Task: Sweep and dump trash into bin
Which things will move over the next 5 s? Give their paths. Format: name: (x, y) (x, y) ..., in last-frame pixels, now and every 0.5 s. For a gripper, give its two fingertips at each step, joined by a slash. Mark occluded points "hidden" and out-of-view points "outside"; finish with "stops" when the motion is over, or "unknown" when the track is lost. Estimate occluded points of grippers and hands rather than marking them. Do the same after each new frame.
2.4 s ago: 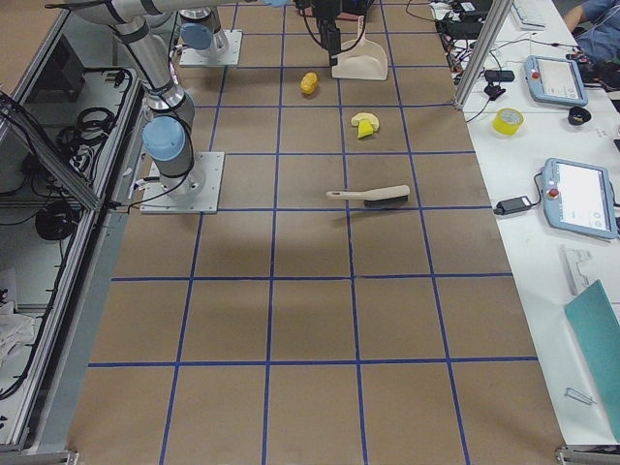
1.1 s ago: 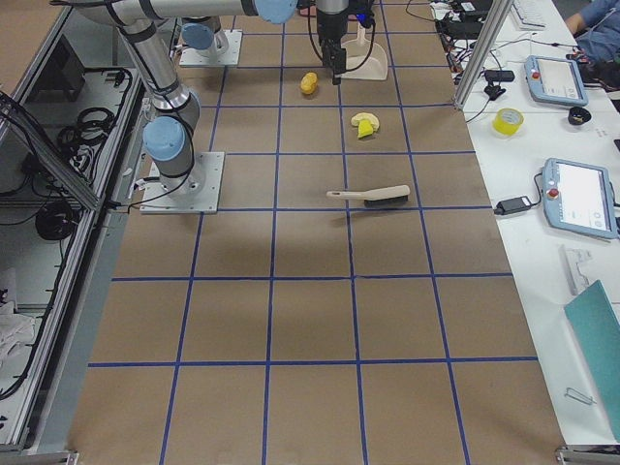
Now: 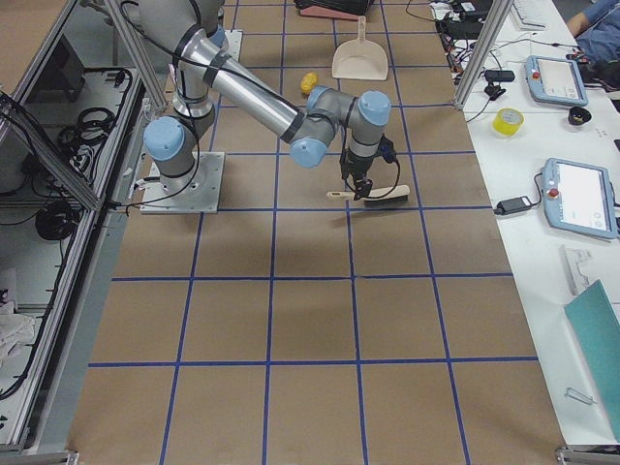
beige hand brush with black bristles: (374, 196) (374, 196) (374, 190) (373, 173) (372, 156) (361, 139) (353, 119) (354, 83) (354, 67) (349, 60) (324, 72)
beige dustpan: (360, 57) (360, 57) (360, 57) (360, 57) (360, 57) (360, 57) (361, 57) (363, 56) (361, 56) (354, 55) (330, 55)
yellow sponge piece: hidden hidden hidden hidden (365, 128) (366, 124) (366, 113) (365, 71) hidden hidden (329, 56)
pale curved bread piece: hidden hidden hidden hidden (365, 120) (366, 118) (368, 109) (370, 68) hidden hidden (339, 57)
robot's left gripper: outside (372, 1)/(354, 7) (376, 12)/(357, 15) (370, 25)/(350, 26) (366, 30)/(352, 30) (363, 30)/(355, 30) (364, 31)/(353, 31) (361, 31)/(354, 31) (361, 31)/(354, 31) (357, 28)/(350, 28) (335, 27)/(329, 26)
robot's right gripper: (345, 179)/(356, 199) (339, 190)/(349, 208) (340, 196)/(343, 203) (343, 184)/(345, 190) (336, 146)/(337, 151) (324, 125)/(324, 130) (326, 109)/(326, 113) (328, 81)/(329, 86) (328, 64)/(329, 69) (322, 57)/(322, 61) (293, 64)/(291, 68)

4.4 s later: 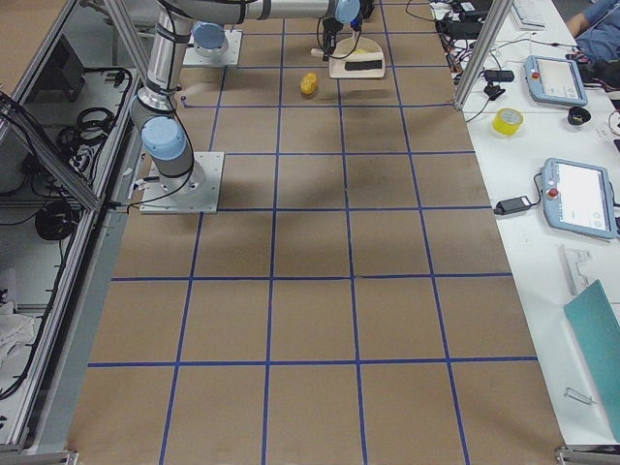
beige hand brush with black bristles: (353, 58) (327, 70) (309, 82) (300, 85) (317, 67) (326, 64) (353, 79) (372, 98) (378, 126) (383, 154) (382, 165)
beige dustpan: (357, 55) (333, 55) (325, 54) (320, 53) (320, 53) (323, 51) (324, 48) (325, 44) (327, 40) (328, 35) (330, 34)
yellow sponge piece: hidden (329, 56) (324, 56) (319, 55) (319, 53) (322, 50) (323, 48) (325, 45) (325, 40) (326, 35) (326, 31)
pale curved bread piece: hidden (339, 57) (333, 56) (328, 55) (329, 54) (331, 52) (332, 48) (333, 44) (334, 39) (336, 34) (337, 31)
orange potato-like lump: (309, 83) (309, 83) (309, 82) (311, 77) (319, 59) (323, 54) (323, 54) (325, 55) (329, 59) (333, 64) (337, 67)
robot's left gripper: (358, 29)/(352, 28) (338, 27)/(331, 27) (324, 26)/(317, 26) (323, 27)/(316, 26) (323, 27)/(316, 26) (323, 25)/(316, 25) (323, 25)/(316, 25) (326, 14)/(319, 14) outside outside/(319, 0) (327, 5)/(321, 5)
robot's right gripper: (324, 57)/(325, 61) (297, 62)/(296, 66) (271, 74)/(268, 77) (272, 72)/(270, 76) (290, 53)/(288, 57) (297, 54)/(296, 58) (318, 61)/(317, 65) (347, 97)/(347, 102) (359, 137)/(359, 143) (356, 162)/(356, 169) (353, 166)/(353, 172)

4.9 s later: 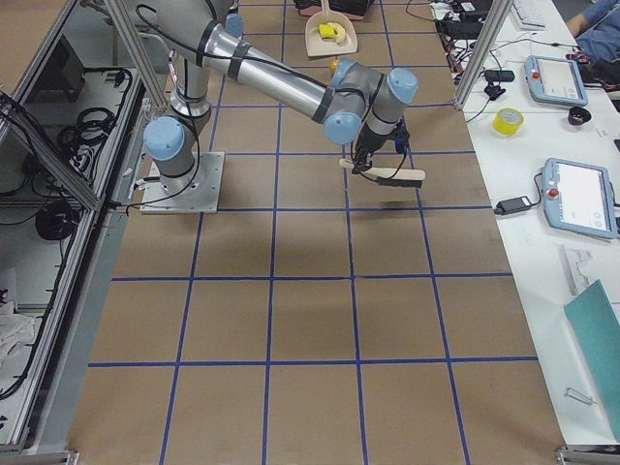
beige hand brush with black bristles: (387, 174) (369, 143) (351, 112) (338, 85) (329, 63) (326, 54) (327, 55) (329, 57) (333, 64) stops
beige dustpan: (329, 32) (332, 39) (334, 46) stops
yellow sponge piece: (326, 31) hidden hidden hidden (334, 45) stops
pale curved bread piece: (337, 31) hidden hidden hidden (343, 45) (343, 45) (342, 46) stops
orange potato-like lump: (336, 67) (338, 67) (339, 68) (338, 63) (334, 53) (333, 49) (334, 50) (335, 51) hidden hidden (339, 56)
robot's left gripper: (326, 3)/(319, 3) (329, 12)/(323, 11) (331, 19)/(324, 19) (331, 23)/(326, 22) (328, 25)/(327, 25) (328, 26)/(328, 26) (328, 26)/(327, 26) (327, 27)/(327, 27) (328, 30)/(327, 30) stops
robot's right gripper: (354, 167)/(354, 173) (345, 141)/(346, 147) (320, 99)/(321, 103) (302, 71)/(302, 75) (298, 50)/(297, 55) (298, 42)/(298, 47) (301, 47)/(301, 52) (302, 52)/(302, 57) (307, 61)/(308, 65) (305, 63)/(306, 67) (302, 56)/(302, 61)

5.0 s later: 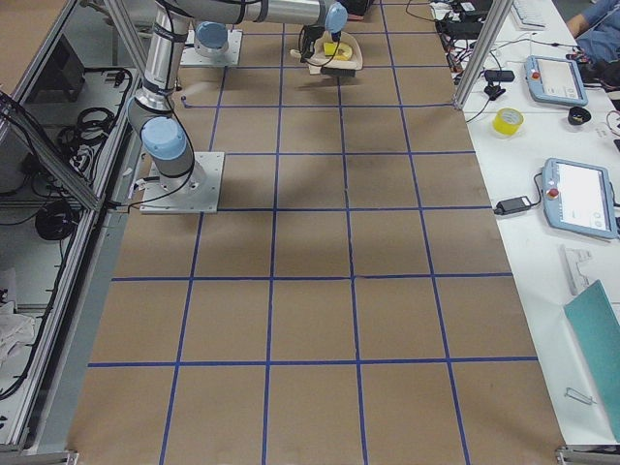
beige hand brush with black bristles: (331, 64) (334, 65) (336, 66) (344, 75) (372, 109) (386, 152) (386, 185) (377, 197) (374, 196) stops
beige dustpan: (335, 50) (335, 51) (335, 51) (335, 51) (336, 50) (337, 46) (342, 32) (349, 15) hidden hidden hidden
yellow sponge piece: (331, 48) (331, 49) (331, 49) (330, 49) hidden hidden (338, 33) (344, 16) hidden hidden hidden
pale curved bread piece: (343, 50) (343, 51) (343, 51) (343, 51) hidden hidden (350, 34) (356, 17) hidden hidden hidden
orange potato-like lump: (339, 56) (337, 56) (335, 55) (333, 55) hidden hidden (342, 39) (349, 22) hidden hidden hidden
robot's left gripper: (327, 34)/(326, 34) (327, 33)/(326, 33) (326, 34)/(326, 34) (324, 37)/(324, 37) (326, 35)/(326, 35) (326, 34)/(326, 34) (330, 29)/(330, 29) outside outside outside outside
robot's right gripper: (302, 57)/(302, 61) (299, 49)/(299, 54) (301, 51)/(301, 56) (317, 65)/(317, 69) (342, 97)/(341, 102) (359, 144)/(359, 149) (352, 183)/(353, 190) (342, 192)/(343, 198) (341, 193)/(341, 199) (343, 189)/(344, 202) (349, 180)/(351, 202)

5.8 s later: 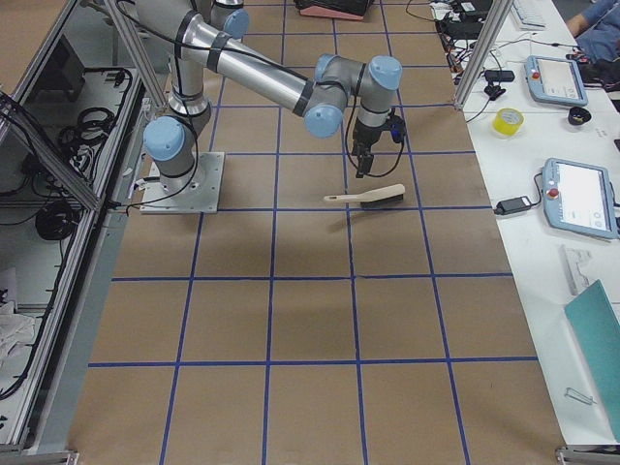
beige dustpan: hidden hidden hidden hidden (364, 34) (364, 39) (362, 47) (363, 53) stops
robot's left gripper: outside outside outside outside (355, 1)/(355, 1) (364, 22)/(364, 22) (365, 28)/(365, 28) (365, 31)/(365, 31) (369, 27)/(360, 27) (369, 21)/(352, 23) (361, 3)/(345, 6)
robot's right gripper: (355, 149)/(359, 169) (350, 116)/(354, 135) (347, 103)/(352, 120) (344, 82)/(347, 100) (343, 76)/(346, 94) stops

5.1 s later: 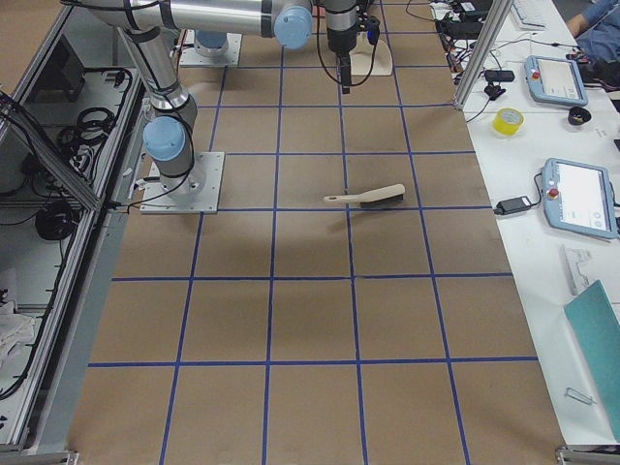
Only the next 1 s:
robot's left gripper: outside/(344, 3) outside outside

